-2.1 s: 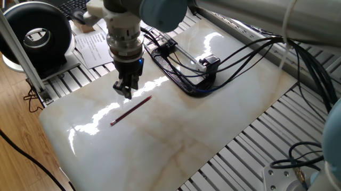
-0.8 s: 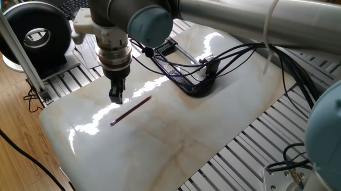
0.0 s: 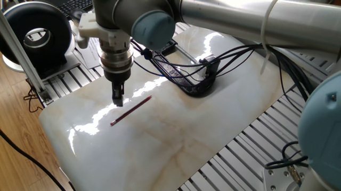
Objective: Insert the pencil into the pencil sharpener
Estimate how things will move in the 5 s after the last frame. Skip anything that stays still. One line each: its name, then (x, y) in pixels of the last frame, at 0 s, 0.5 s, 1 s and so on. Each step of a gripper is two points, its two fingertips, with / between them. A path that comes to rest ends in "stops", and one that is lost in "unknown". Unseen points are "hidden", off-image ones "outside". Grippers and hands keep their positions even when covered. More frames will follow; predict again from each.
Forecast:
gripper: (120, 103)/(120, 97) (125, 102)/(125, 102) (120, 107)/(122, 94) (122, 110)/(120, 92) (126, 109)/(119, 91) (126, 111)/(117, 92) (122, 106)/(121, 104) (128, 104)/(127, 101) (133, 111)/(125, 92) (133, 111)/(125, 94) (128, 115)/(120, 101)

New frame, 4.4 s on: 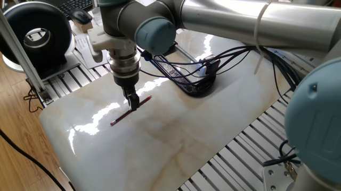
red pencil: (131, 110) (131, 110) (131, 110) (131, 110) (131, 110) (131, 110) (133, 109) (136, 103) (139, 98) (145, 93) (155, 89)
gripper: (134, 111)/(126, 93) (129, 113)/(121, 99) (128, 117)/(119, 104) (131, 117)/(123, 106) (130, 118)/(124, 109) (129, 118)/(124, 111) (129, 112)/(128, 111) (132, 108)/(131, 108) (138, 99)/(138, 99) (138, 97)/(137, 96) (150, 92)/(150, 92)

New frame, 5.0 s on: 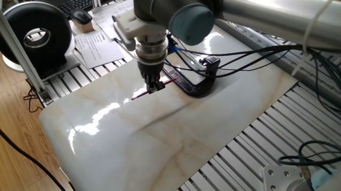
red pencil: (155, 89) (155, 89) (156, 88) (163, 89) (173, 91) (178, 89) (179, 88) (180, 88) (181, 89) (183, 87) (184, 86)
gripper: (151, 91)/(151, 91) (151, 89)/(151, 89) (151, 90)/(151, 89) (159, 93)/(159, 93) (169, 94)/(169, 93) (175, 92)/(175, 92) (176, 91)/(176, 91) (177, 91)/(177, 91) (179, 91)/(179, 91) (181, 91)/(180, 90) (182, 89)/(182, 89)

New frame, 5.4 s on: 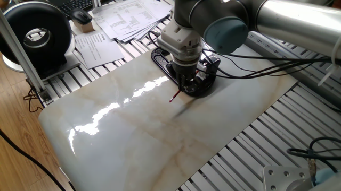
red pencil: (184, 86) (185, 85) (186, 85) (188, 84) (188, 84) (188, 84) (187, 84) (185, 84) (186, 83) (188, 81) (189, 80)

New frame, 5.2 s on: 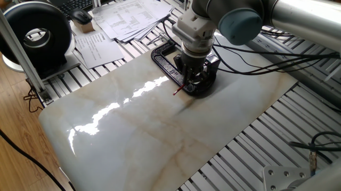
gripper: (186, 83)/(186, 83) (187, 83)/(187, 83) (187, 83)/(187, 83) (187, 82)/(187, 82) (188, 81)/(188, 81) (189, 81)/(189, 80) (191, 79)/(191, 79) (191, 79)/(191, 79) (192, 79)/(192, 78) stops

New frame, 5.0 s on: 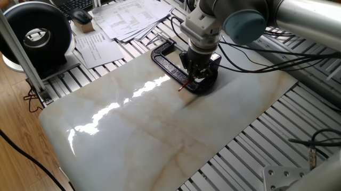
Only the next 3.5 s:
gripper: (194, 77)/(193, 77) (193, 78)/(193, 78) (199, 82)/(188, 73) (201, 82)/(188, 72) (199, 81)/(186, 71) (188, 76)/(187, 76) (186, 75)/(186, 75) (186, 73)/(185, 73)

